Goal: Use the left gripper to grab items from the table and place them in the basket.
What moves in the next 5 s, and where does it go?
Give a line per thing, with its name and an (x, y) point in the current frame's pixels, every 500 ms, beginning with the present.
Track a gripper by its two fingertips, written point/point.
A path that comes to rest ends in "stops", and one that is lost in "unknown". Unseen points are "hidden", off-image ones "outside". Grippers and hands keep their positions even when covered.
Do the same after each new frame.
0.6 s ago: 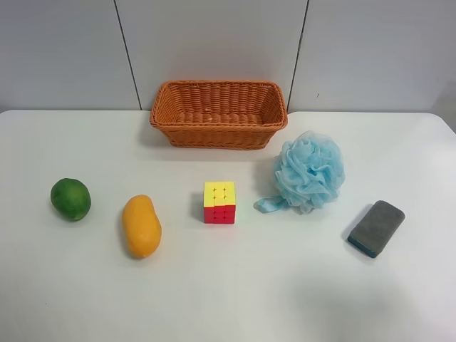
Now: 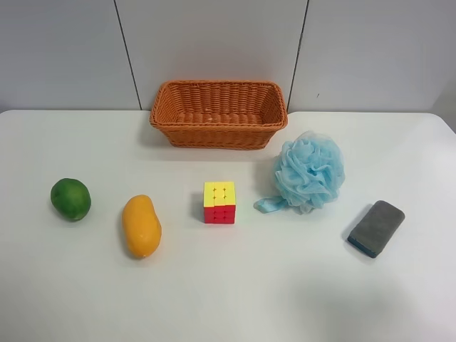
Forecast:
yellow-orange mango: (141, 226) (141, 226) (141, 226) (141, 226) (141, 226) (141, 226) (141, 226) (143, 224) (160, 158) (176, 93) (205, 77)
black robot gripper: outside outside outside (29, 137)/(57, 134) (90, 183)/(158, 180) (108, 206)/(171, 203) (111, 232)/(172, 225) (125, 232)/(166, 228) (142, 165)/(182, 163) (159, 98)/(199, 99) (192, 76)/(225, 80)

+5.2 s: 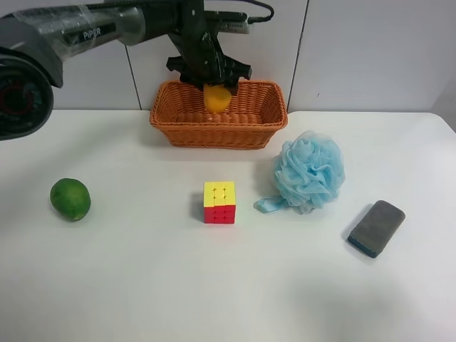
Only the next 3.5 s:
yellow-orange mango: (217, 93) (221, 113) stops
black robot gripper: (204, 91)/(234, 95) (199, 101)/(239, 105) (151, 53)/(205, 57) (76, 63)/(133, 65) (0, 177)/(8, 175) outside outside outside

